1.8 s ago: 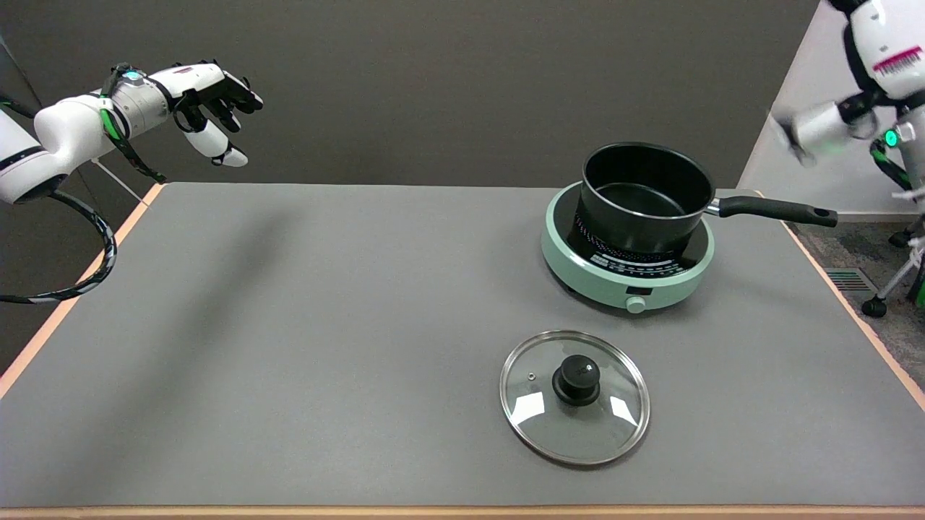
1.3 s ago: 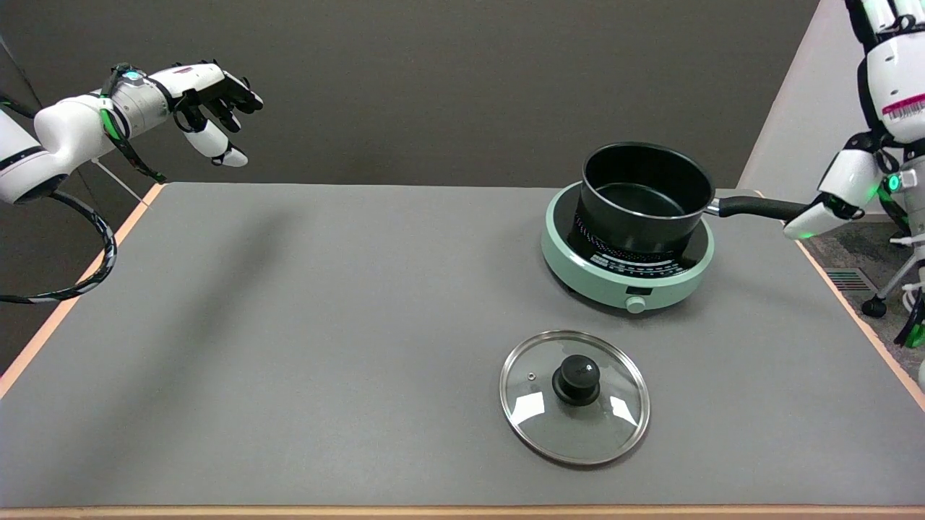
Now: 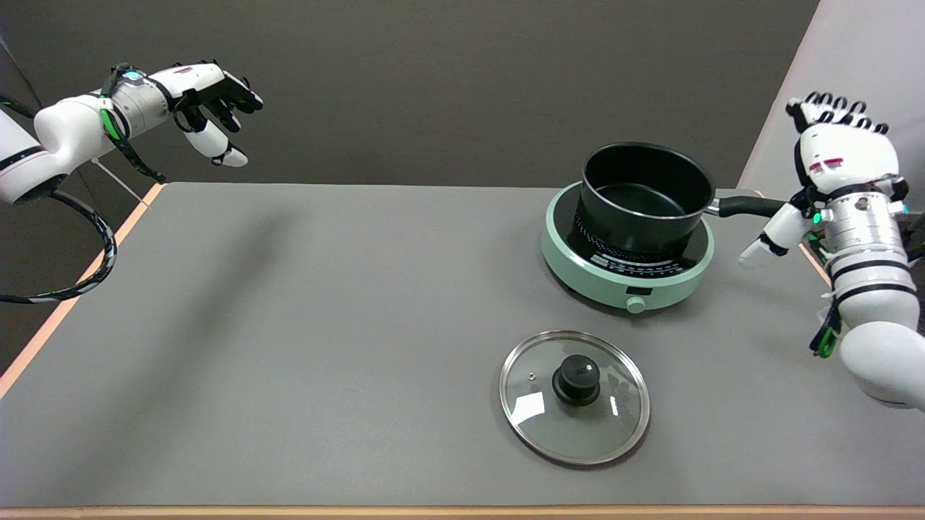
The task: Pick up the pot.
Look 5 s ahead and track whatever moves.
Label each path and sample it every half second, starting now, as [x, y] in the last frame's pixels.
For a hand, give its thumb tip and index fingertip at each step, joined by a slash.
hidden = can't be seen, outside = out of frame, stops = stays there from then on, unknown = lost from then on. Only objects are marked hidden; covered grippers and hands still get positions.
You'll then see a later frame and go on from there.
right robot hand: [743, 261]/[792, 107] [722, 265]/[768, 143] [688, 256]/[726, 136] [708, 247]/[744, 126] [714, 249]/[744, 131] [715, 257]/[737, 142] [717, 260]/[735, 145] [715, 260]/[730, 147] [711, 260]/[727, 164] [707, 259]/[725, 181] [702, 259]/[723, 198]

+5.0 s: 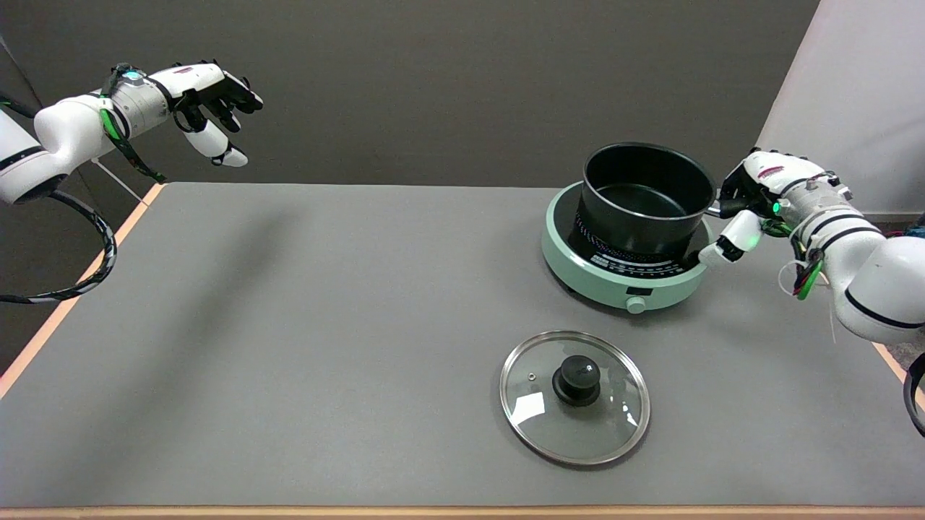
right robot hand: [702, 259]/[723, 198] [702, 264]/[724, 202] [702, 266]/[724, 203] [705, 263]/[721, 198] [717, 265]/[731, 202] [733, 268]/[745, 207] [733, 273]/[746, 215] [727, 282]/[741, 233] [732, 283]/[750, 241] [735, 275]/[752, 242] [733, 264]/[753, 239]

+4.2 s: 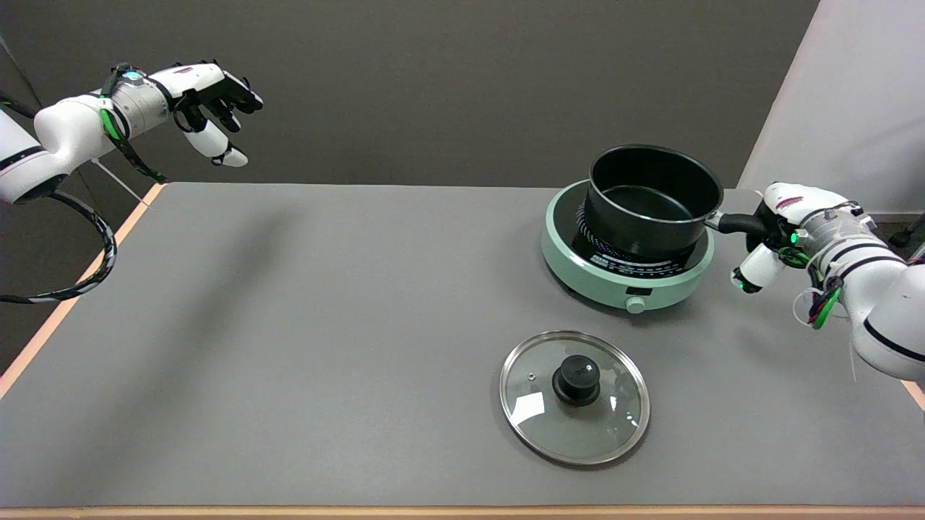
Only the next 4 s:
right robot hand: [736, 282]/[753, 243] [734, 270]/[752, 241] [733, 260]/[754, 238] [730, 241]/[756, 235] [729, 236]/[756, 233] [728, 231]/[756, 231] [730, 227]/[757, 229] [737, 228]/[762, 231] [741, 231]/[765, 234]

